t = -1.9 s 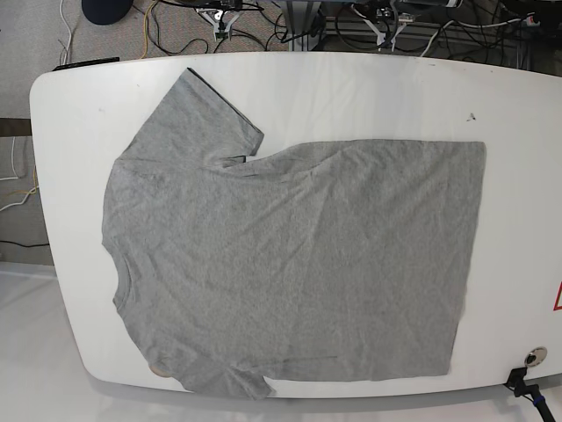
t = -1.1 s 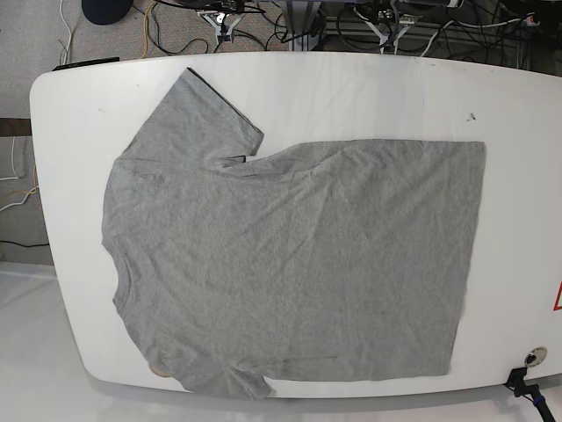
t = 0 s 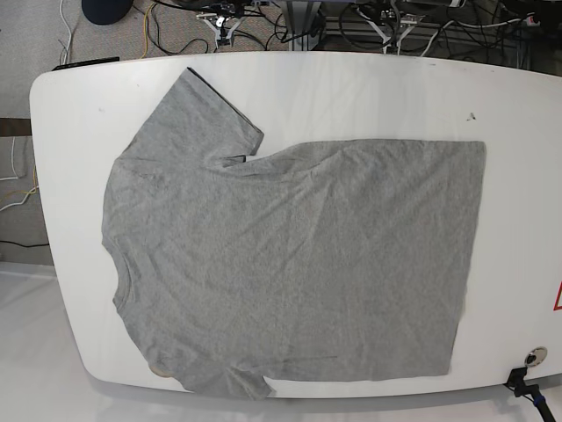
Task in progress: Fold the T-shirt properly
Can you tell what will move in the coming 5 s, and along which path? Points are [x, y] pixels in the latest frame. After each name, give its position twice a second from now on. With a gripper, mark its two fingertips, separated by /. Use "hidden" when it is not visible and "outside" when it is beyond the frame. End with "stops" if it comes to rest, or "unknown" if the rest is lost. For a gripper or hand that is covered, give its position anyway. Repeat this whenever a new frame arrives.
robot's left gripper: [381, 23]/[381, 23] [382, 23]/[381, 23] [382, 22]/[382, 22] [399, 16]/[398, 15] [409, 11]/[408, 11] [436, 63]/[435, 63] [451, 120]/[450, 120] [465, 137]/[464, 137] [469, 120]/[454, 122] [479, 133]/[460, 140] [473, 143]/[456, 152]
robot's right gripper: [227, 12]/[227, 12] [226, 11]/[226, 11] [226, 11]/[226, 11] outside outside [140, 35]/[140, 35] [112, 108]/[112, 108] [130, 111]/[130, 111] [138, 119]/[128, 118] [142, 124]/[133, 122] [147, 116]/[139, 113]

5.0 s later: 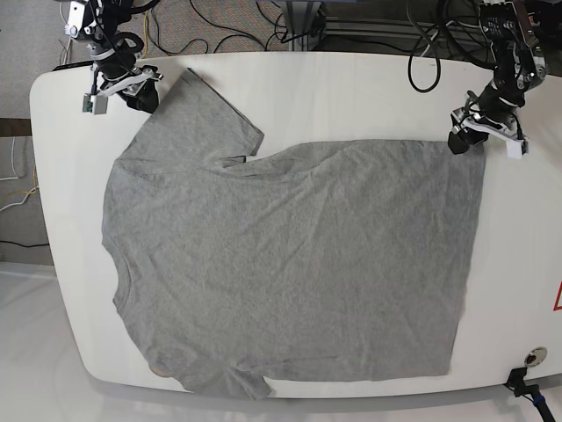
gray T-shirt: [283, 248] [283, 248] [283, 248] [284, 244] [284, 239] [284, 239] [284, 239] [284, 239] [284, 239] [284, 239] [282, 231]
robot's left gripper: [473, 143]/[456, 152] [465, 142]/[450, 151] [452, 142]/[452, 142] [463, 153]/[463, 153] [458, 134]/[458, 134] [485, 146]/[473, 150] [523, 141]/[508, 152] [491, 155]/[475, 163] [480, 165]/[464, 174] [457, 174]/[457, 175] [457, 153]/[457, 153]
robot's right gripper: [147, 116]/[139, 113] [152, 123]/[139, 119] [157, 140]/[146, 136] [165, 124]/[165, 124] [160, 111]/[160, 111] stops

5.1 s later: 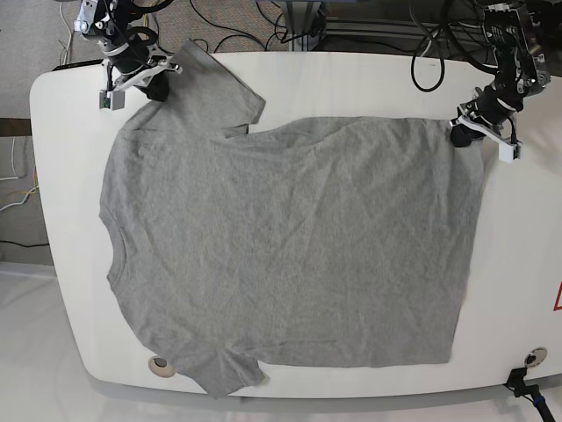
gray T-shirt: [282, 229] [280, 206] [278, 196] [278, 226] [278, 239] [279, 248] stops
robot's left gripper: [456, 147]/[456, 147] [452, 109]/[452, 109] [461, 147]/[461, 147] [469, 201]/[468, 201] [471, 225]/[471, 225] [472, 230]/[472, 230] [480, 241]/[480, 241] [500, 230]/[473, 237] [510, 210]/[477, 205] [507, 202]/[478, 197] [507, 202]/[480, 200]
robot's right gripper: [158, 104]/[158, 104] [158, 76]/[158, 76] [142, 92]/[142, 92] [134, 158]/[133, 158] [127, 194]/[127, 194] [131, 229]/[130, 229] [133, 237]/[133, 236] [134, 235]/[105, 233] [114, 177]/[78, 181] [127, 162]/[94, 162] [111, 164]/[109, 164]

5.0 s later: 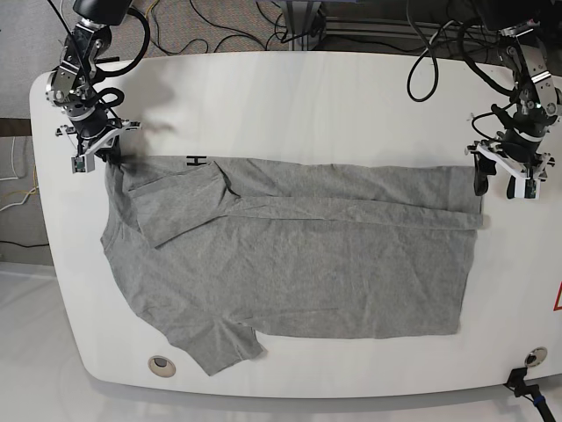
gray T-shirt: [278, 249] [278, 249] [278, 249] [282, 229] [285, 204] [289, 192] [291, 181] [294, 171] stops
robot's left gripper: [507, 202]/[480, 200] [495, 199]/[470, 199] [478, 187]/[465, 187] [458, 176]/[456, 176] [461, 125]/[459, 124] [491, 101]/[489, 101] [497, 101]/[484, 96] [533, 141]/[509, 133] [522, 167]/[497, 160] [514, 173]/[489, 167] [519, 197]/[484, 190]
robot's right gripper: [111, 164]/[109, 164] [112, 164]/[109, 164] [112, 164]/[109, 164] [119, 162]/[117, 162] [126, 108]/[124, 108] [117, 84]/[115, 85] [118, 81]/[115, 82] [113, 113]/[100, 116] [99, 115]/[86, 117] [96, 117]/[84, 120] [124, 193]/[112, 195]

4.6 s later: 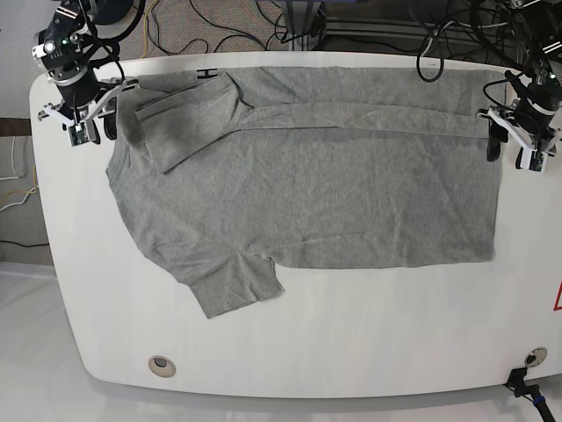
robot's left gripper: [514, 172]/[489, 166] [521, 205]/[487, 200] [530, 230]/[497, 228] [533, 241]/[501, 240] [528, 243]/[496, 241] [527, 241]/[495, 239] [520, 230]/[491, 232] [498, 243]/[473, 252] [479, 243]/[454, 251] [467, 244]/[467, 244] [485, 236]/[484, 236]
robot's right gripper: [104, 139]/[91, 141] [127, 204]/[115, 205] [143, 237]/[115, 239] [154, 261]/[128, 260] [173, 246]/[147, 246] [161, 244]/[158, 244] [160, 244]/[158, 244] [160, 244]/[158, 244] [160, 243]/[158, 243] [158, 242]/[156, 242] [136, 257]/[134, 258]

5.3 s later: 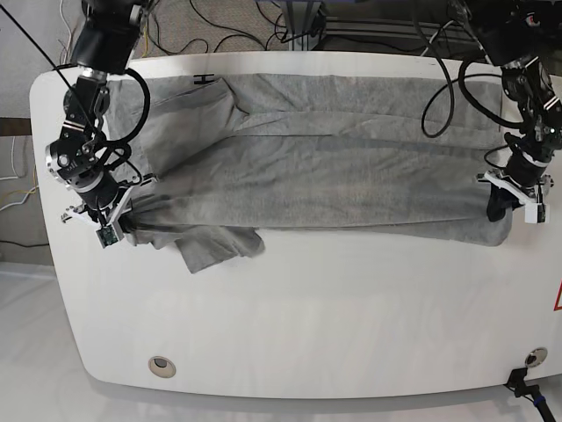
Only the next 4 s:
gray T-shirt: [299, 160] [297, 137] [295, 114] [292, 108] [292, 108] [292, 108] [288, 127] [285, 145] [281, 164]
robot's left gripper: [493, 217]/[493, 217] [487, 162]/[487, 162] [508, 138]/[507, 138] [515, 121]/[497, 118] [549, 145]/[526, 142] [465, 148]/[458, 146] [448, 148]/[448, 148] [448, 177]/[448, 177] [459, 179]/[458, 179]
robot's right gripper: [126, 236]/[124, 237] [113, 178]/[111, 178] [124, 131]/[122, 132] [134, 111]/[126, 114] [131, 126]/[110, 134] [153, 130]/[150, 131] [156, 133]/[156, 133] [147, 170]/[147, 170] [151, 176]/[151, 176]

